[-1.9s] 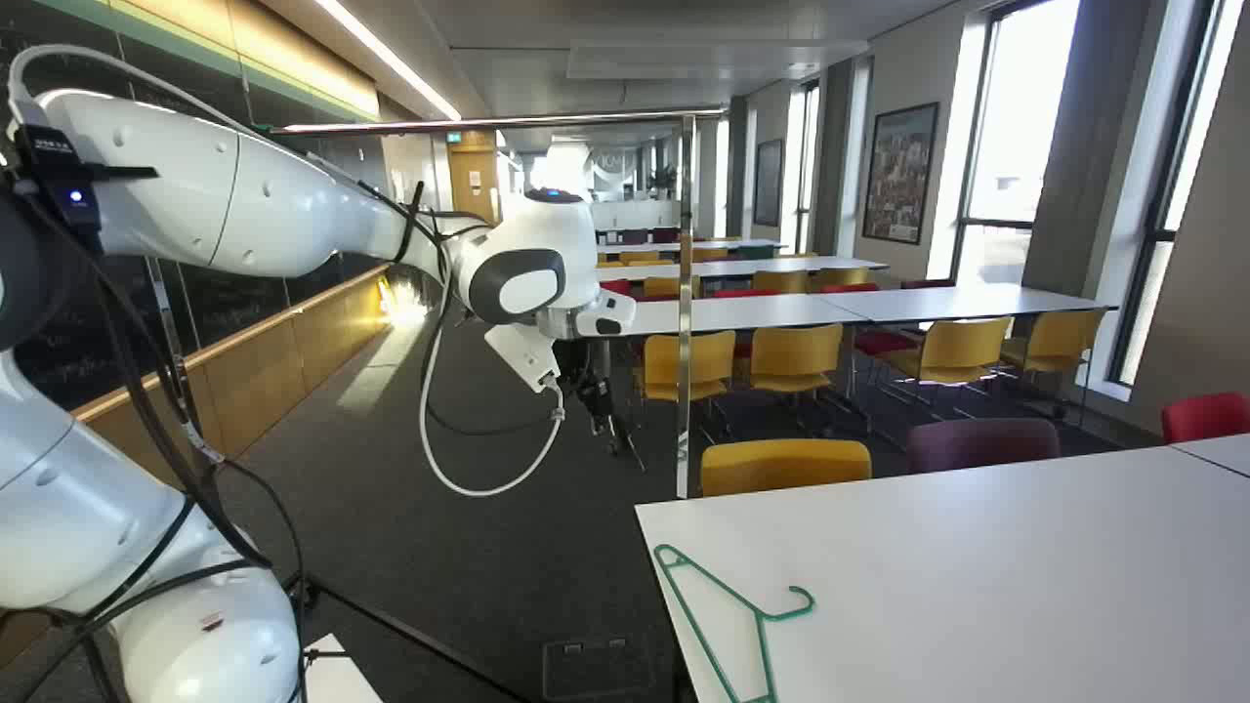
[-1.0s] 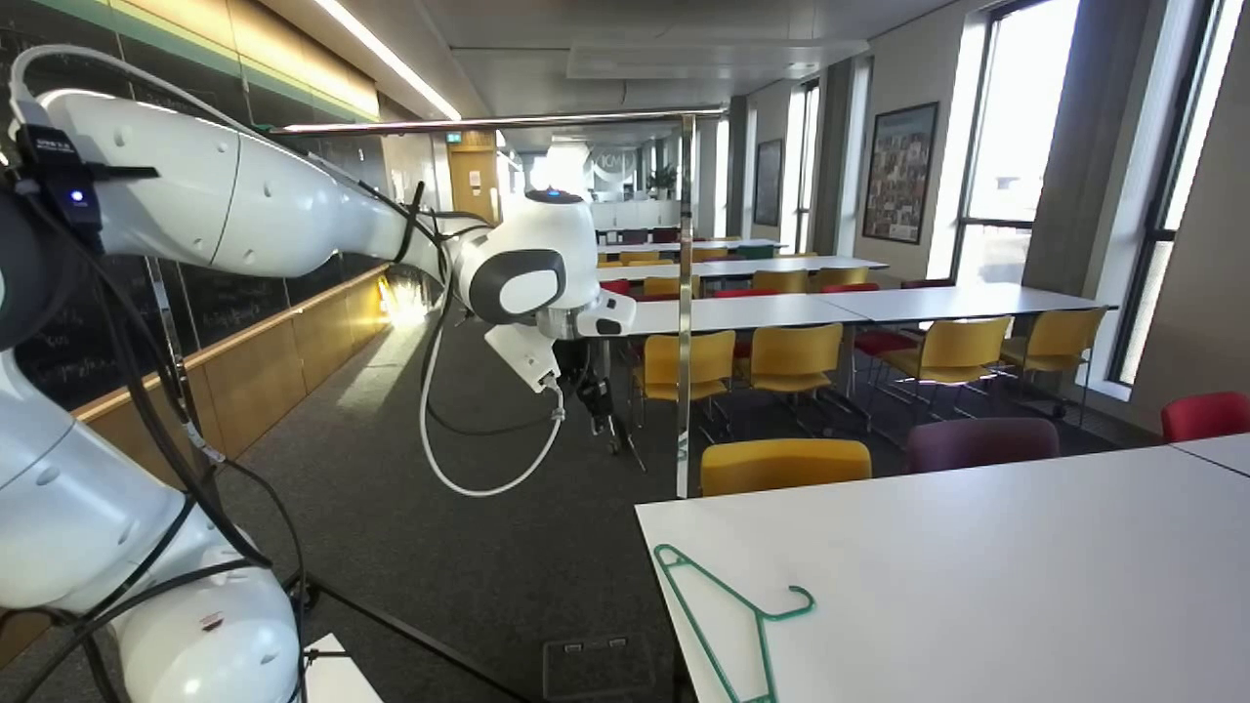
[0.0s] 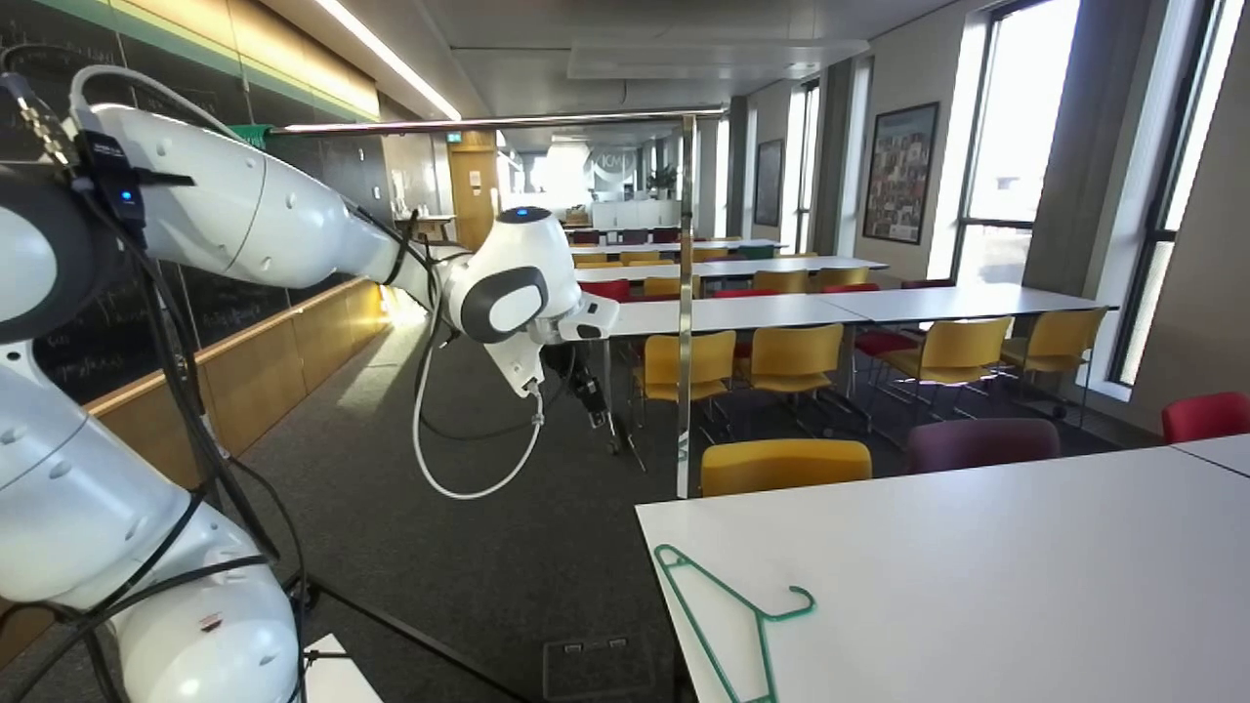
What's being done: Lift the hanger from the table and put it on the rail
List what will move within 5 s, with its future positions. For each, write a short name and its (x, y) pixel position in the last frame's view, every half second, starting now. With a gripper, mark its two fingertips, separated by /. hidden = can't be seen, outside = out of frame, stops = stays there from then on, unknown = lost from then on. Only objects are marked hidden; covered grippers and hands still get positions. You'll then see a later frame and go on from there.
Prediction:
gripper: (601, 424)/(576, 396) (643, 459)/(632, 427) (654, 466)/(648, 432) (648, 477)/(653, 442) (656, 514)/(681, 480) (645, 539)/(681, 514) (643, 538)/(679, 514) (647, 552)/(685, 529) (665, 572)/(704, 553) (668, 584)/(706, 565) (669, 585)/(706, 565)

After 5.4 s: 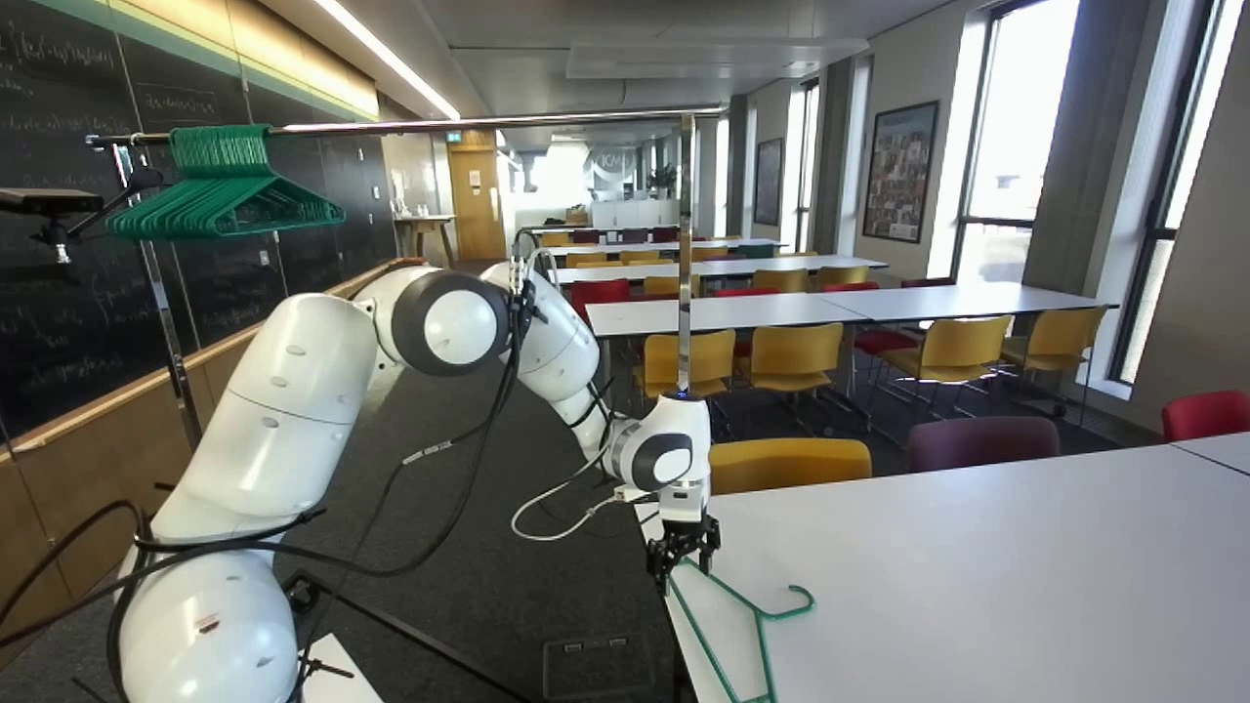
gripper: (668, 593)/(705, 573) (667, 616)/(704, 598) (676, 614)/(717, 598) (678, 619)/(722, 607) (680, 622)/(725, 611) (679, 622)/(716, 612) (682, 620)/(715, 611) (692, 617)/(710, 612) (699, 616)/(703, 614) stops

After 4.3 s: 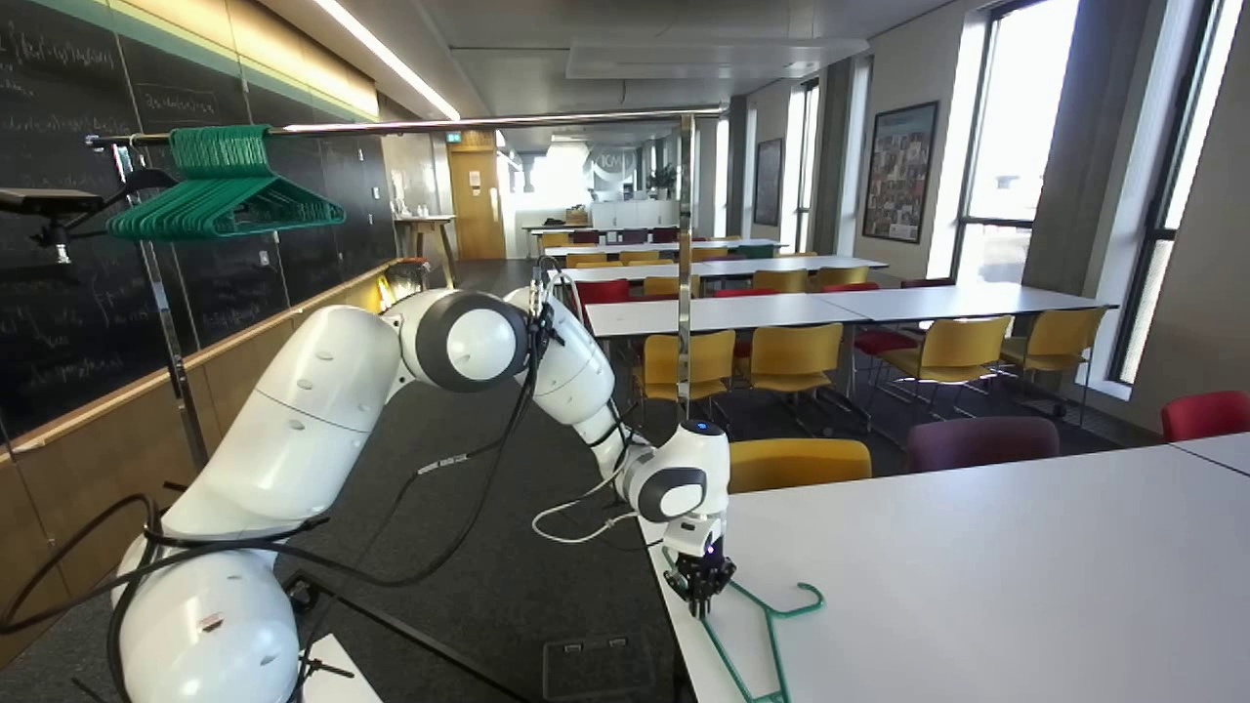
green plastic hanger: (744, 625) (744, 613) (744, 598) (740, 557) (746, 529) (752, 502) (757, 478) (761, 461) (759, 440) (748, 412) (732, 381)
gripper: (699, 616)/(703, 614) (701, 615)/(705, 613) (697, 587)/(702, 585) (693, 551)/(697, 549) (699, 520)/(704, 517) (705, 501)/(709, 498) (721, 483)/(725, 479) (732, 468)/(736, 465) (712, 453)/(716, 449) (704, 425)/(708, 421) (693, 400)/(696, 397)

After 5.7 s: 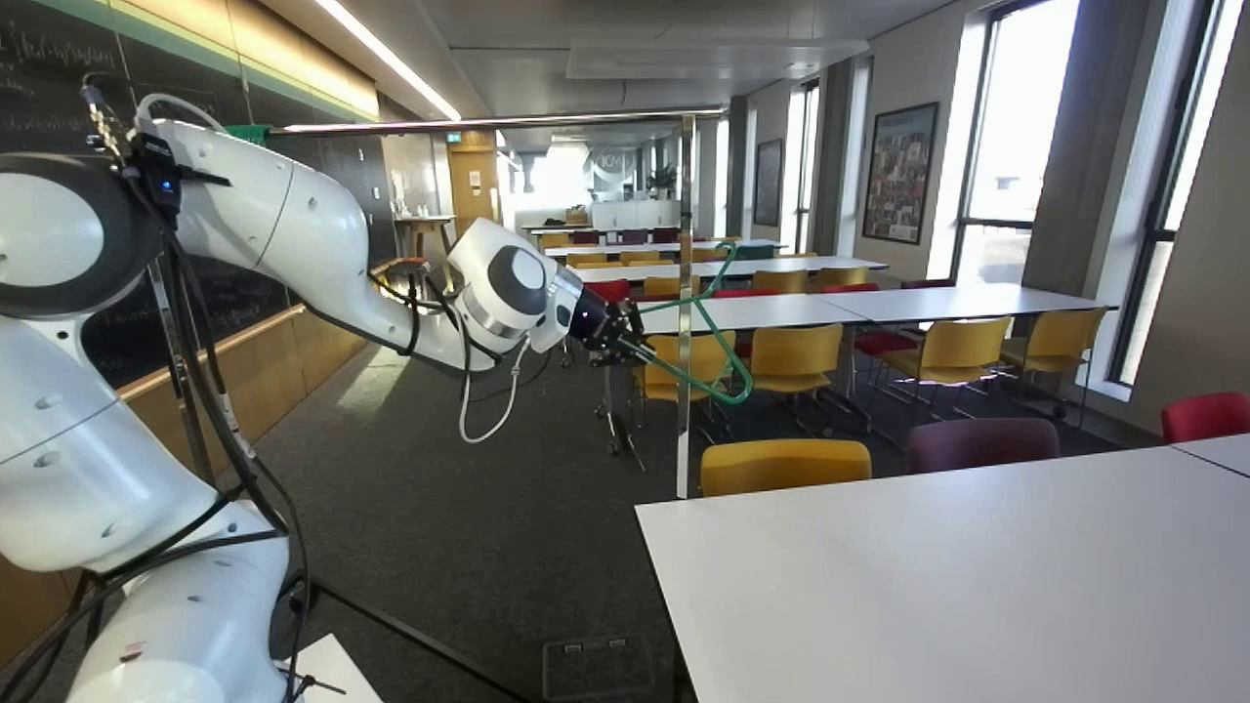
green plastic hanger: (685, 330) (649, 355) (636, 366) (630, 364) (627, 341) (621, 313) (613, 288) (609, 283) (609, 283) (609, 276) (614, 245)
gripper: (651, 359)/(654, 354) (619, 377)/(622, 373) (612, 387)/(614, 383) (609, 380)/(611, 376) (611, 361)/(613, 357) (609, 332)/(611, 328) (596, 312)/(598, 308) (592, 310)/(594, 306) (592, 311)/(594, 306) (592, 311)/(594, 307) (599, 276)/(599, 271)

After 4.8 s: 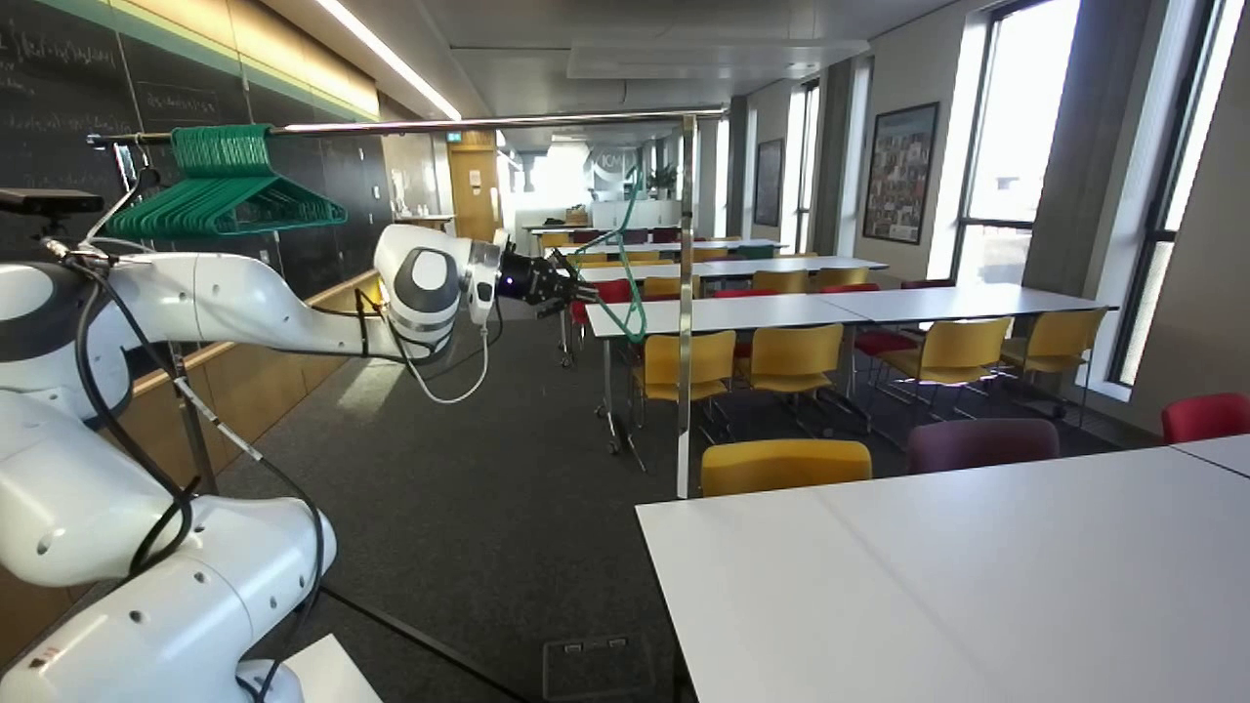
green plastic hanger: (609, 268) (616, 222) (611, 195) (605, 172) (605, 150) (610, 142) (614, 140) (616, 156) (617, 174) stops
gripper: (596, 295)/(597, 290) (605, 255)/(605, 250) (605, 237)/(605, 232) (604, 217)/(604, 212) (606, 197)/(606, 193) (609, 183)/(609, 179) (617, 173)/(617, 169) (617, 189)/(617, 185) (617, 205)/(617, 201) (615, 214)/(615, 210) (615, 217)/(615, 213)

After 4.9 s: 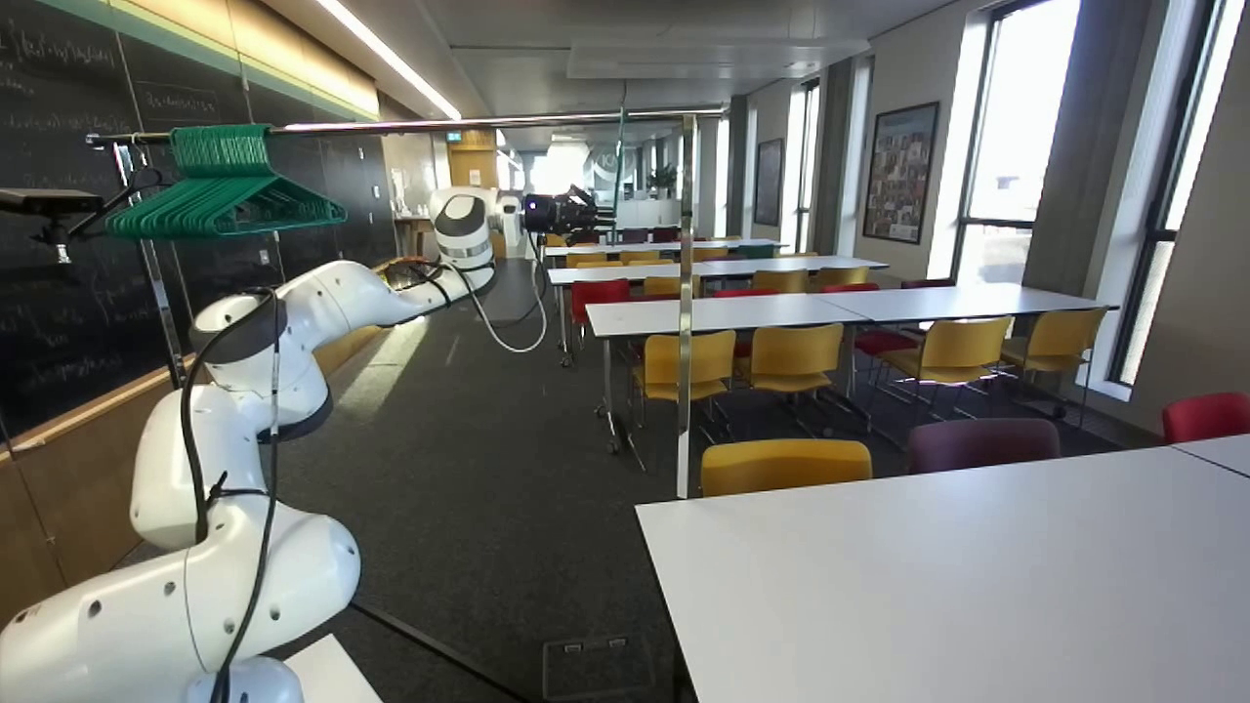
gripper: (616, 217)/(616, 213) (612, 220)/(612, 216) (608, 218)/(607, 214) (600, 218)/(599, 212) (610, 202)/(605, 168) (582, 244)/(582, 200) (514, 253)/(522, 211) (498, 262)/(518, 226) (483, 292)/(515, 265) (450, 312)/(492, 296) (410, 331)/(459, 330)

